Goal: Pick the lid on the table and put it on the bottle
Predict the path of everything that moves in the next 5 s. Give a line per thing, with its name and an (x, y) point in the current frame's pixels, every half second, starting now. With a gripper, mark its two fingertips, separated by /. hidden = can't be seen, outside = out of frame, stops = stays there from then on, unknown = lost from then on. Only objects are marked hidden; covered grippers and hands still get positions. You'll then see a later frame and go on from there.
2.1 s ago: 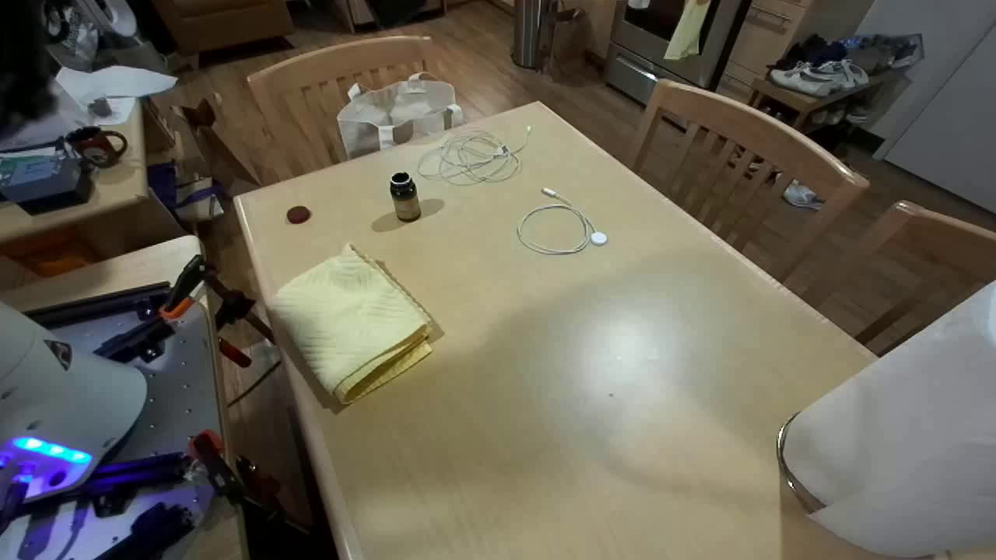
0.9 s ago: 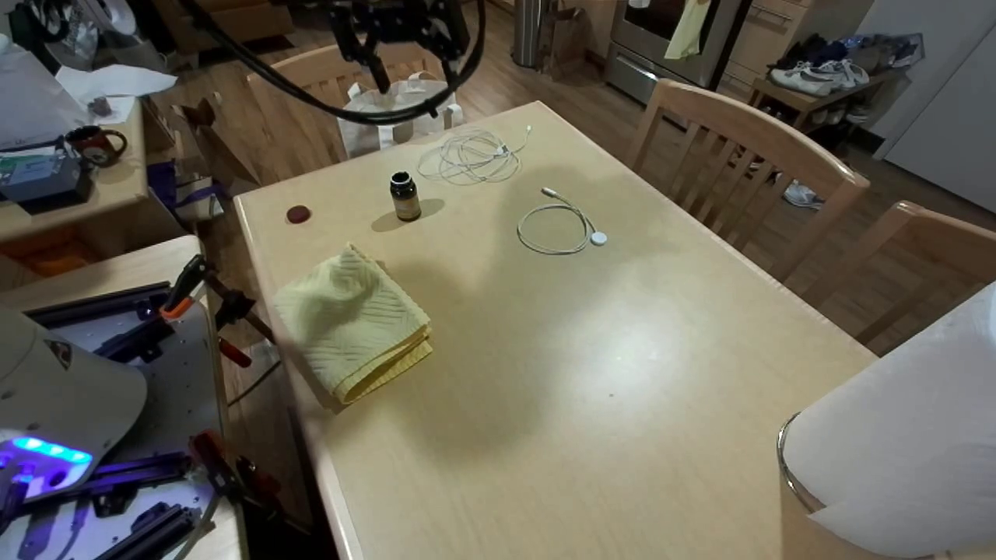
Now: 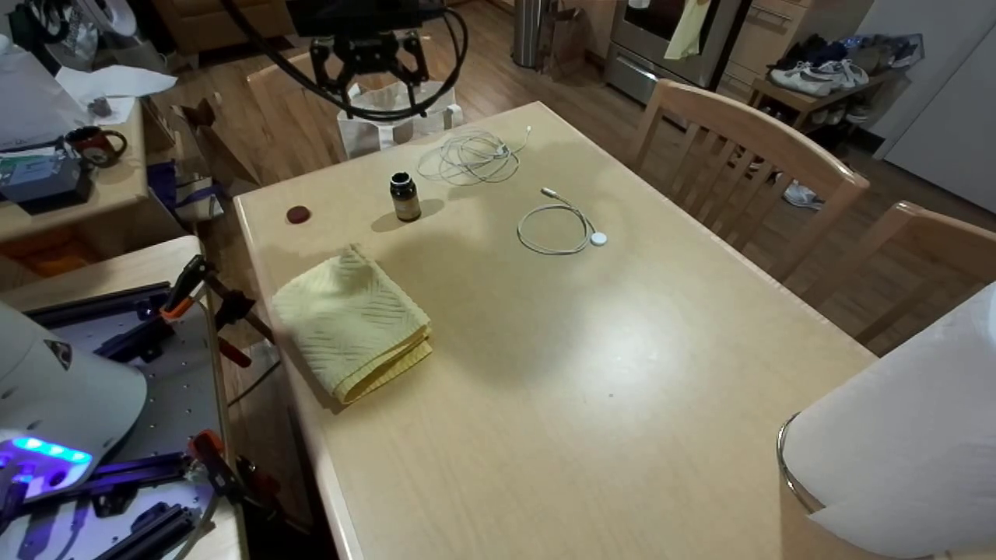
gripper: (413, 110)/(356, 116) (379, 132)/(326, 144) (381, 145)/(331, 160) (353, 174)/(305, 185) (327, 206)/(280, 216) (330, 211)/(283, 222) (322, 206)/(283, 214) (319, 207)/(291, 213) (323, 211)/(276, 219) (326, 217)/(282, 224) (317, 220)/(293, 224)

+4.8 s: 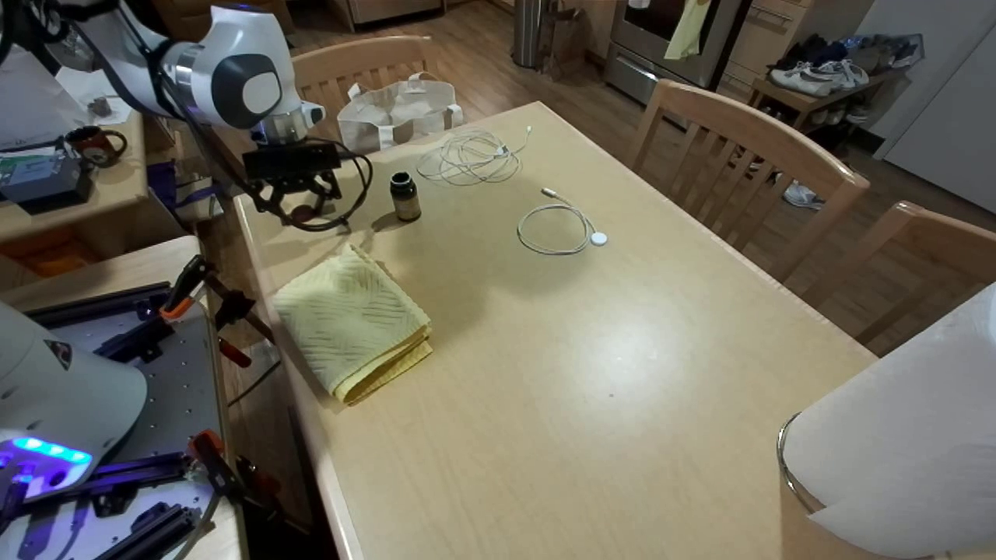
dark red round lid: (303, 213) (306, 213) (333, 196) (353, 149) (379, 140) (404, 136) (442, 173) (480, 211) stops
gripper: (320, 219)/(289, 224) (321, 219)/(296, 223) (349, 206)/(324, 209) (370, 156)/(343, 158) (388, 138)/(363, 135) (415, 148)/(395, 141) (412, 163)/(393, 155) (402, 176)/(382, 168) (405, 155)/(384, 150) (445, 152)/(419, 144) (468, 154)/(430, 138)

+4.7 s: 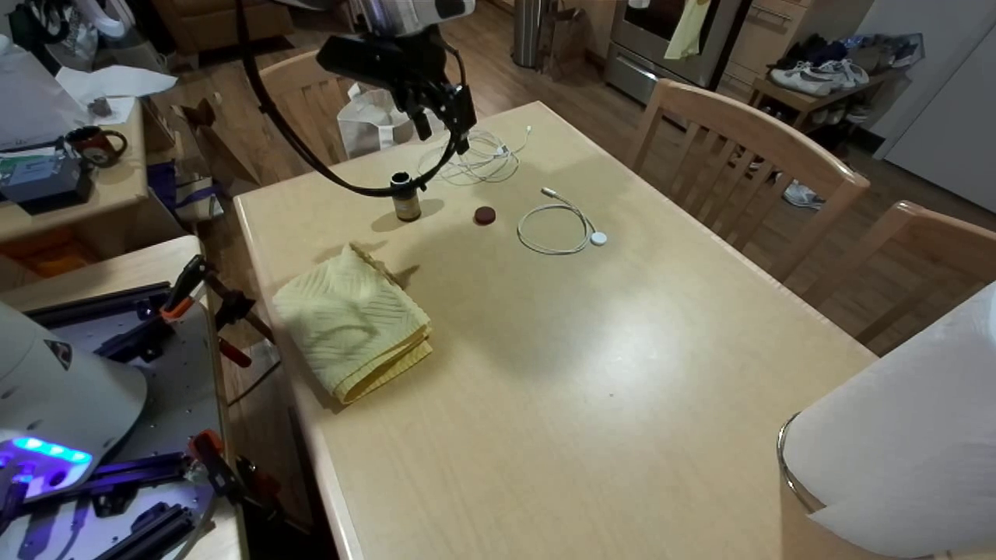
gripper: (462, 152)/(429, 139) (469, 159)/(434, 140) (465, 174)/(447, 146) (482, 198)/(471, 170) (484, 222)/(476, 193) (497, 229)/(489, 200) (495, 222)/(490, 203) (495, 205)/(495, 202) (490, 187)/(488, 178) (476, 204)/(470, 180) (473, 212)/(464, 184)

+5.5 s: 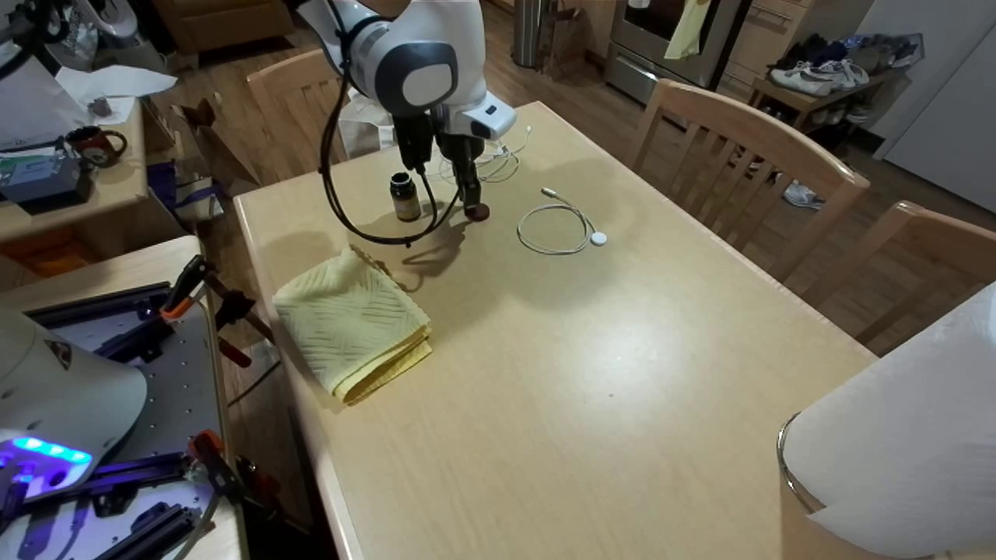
dark red round lid: (478, 212) (477, 211) (476, 211) (475, 210) (477, 200) (478, 185) (440, 159) (397, 160) (381, 160) (383, 164) (391, 170)
gripper: (470, 214)/(465, 200) (472, 221)/(464, 199) (478, 220)/(466, 191) (478, 221)/(468, 199) (479, 217)/(472, 204) (483, 194)/(476, 182) (443, 167)/(435, 155) (397, 167)/(388, 155) (380, 167)/(371, 155) (385, 170)/(375, 158) (395, 180)/(385, 168)

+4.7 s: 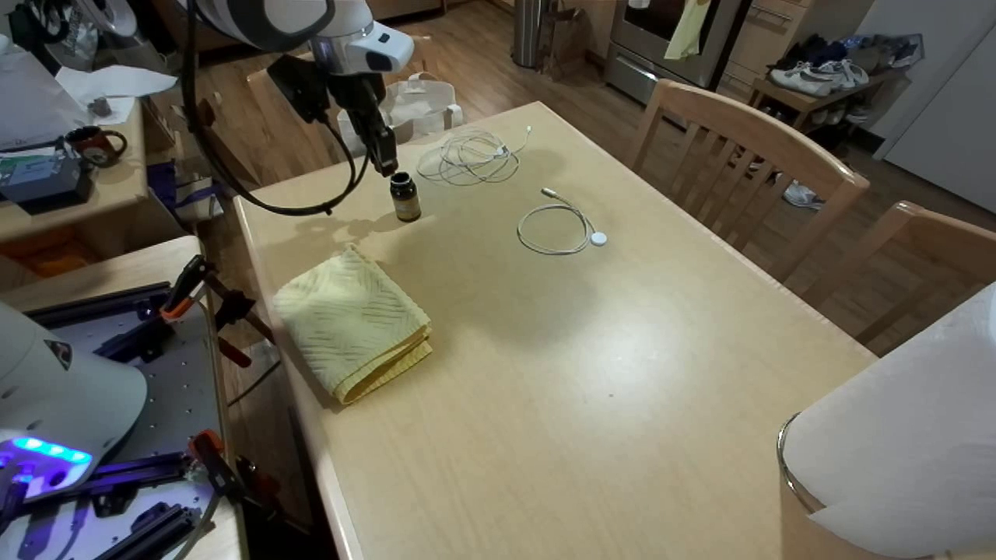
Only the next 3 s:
gripper: (388, 174)/(378, 162) (399, 181)/(389, 170) (404, 180)/(394, 169) (403, 184)/(393, 173) (400, 184)/(391, 172) (402, 187)/(391, 171) (405, 190)/(387, 164)

